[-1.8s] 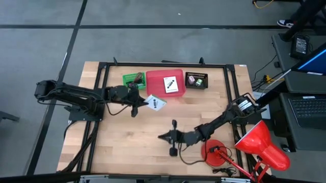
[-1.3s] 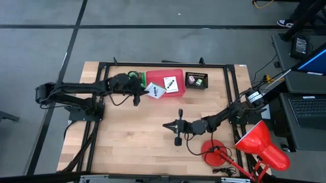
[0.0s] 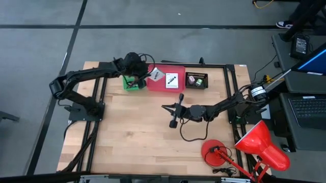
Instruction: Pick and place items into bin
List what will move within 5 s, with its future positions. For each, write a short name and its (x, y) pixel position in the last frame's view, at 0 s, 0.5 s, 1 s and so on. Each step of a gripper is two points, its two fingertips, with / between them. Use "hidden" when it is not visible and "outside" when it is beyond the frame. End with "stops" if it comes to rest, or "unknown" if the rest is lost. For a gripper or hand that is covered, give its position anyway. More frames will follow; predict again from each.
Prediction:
white box with green edge: (156, 75) (155, 79) (155, 82) stops
robot's left gripper: (150, 74)/(151, 75) (152, 76)/(152, 77) (151, 81)/(151, 82) (151, 83)/(151, 84) (152, 81)/(152, 82) (152, 79)/(152, 81) (154, 73)/(154, 77) (156, 71)/(156, 75) (154, 79)/(154, 80) (143, 83)/(143, 83) (130, 86)/(130, 86)
robot's right gripper: (162, 106)/(162, 106) (162, 104)/(162, 104) (163, 104)/(163, 104) (163, 104)/(163, 104) (163, 104)/(163, 104) (163, 104)/(163, 104) (163, 104)/(163, 104) (163, 104)/(163, 104) (163, 104)/(163, 104) (163, 103)/(163, 103) (166, 99)/(166, 99)

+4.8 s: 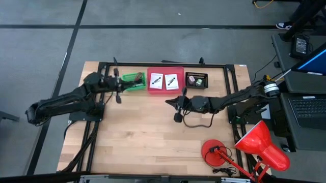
robot's left gripper: (134, 84)/(134, 84) (128, 89)/(128, 89) (126, 92)/(126, 92) stops
robot's right gripper: (166, 101)/(166, 101) (166, 97)/(166, 97) (166, 97)/(166, 97) (170, 100)/(170, 100) (189, 94)/(189, 94) (197, 100)/(197, 100) (198, 101)/(198, 101) (198, 101)/(198, 101) (200, 106)/(200, 106) (205, 112)/(205, 112) (205, 112)/(205, 112)

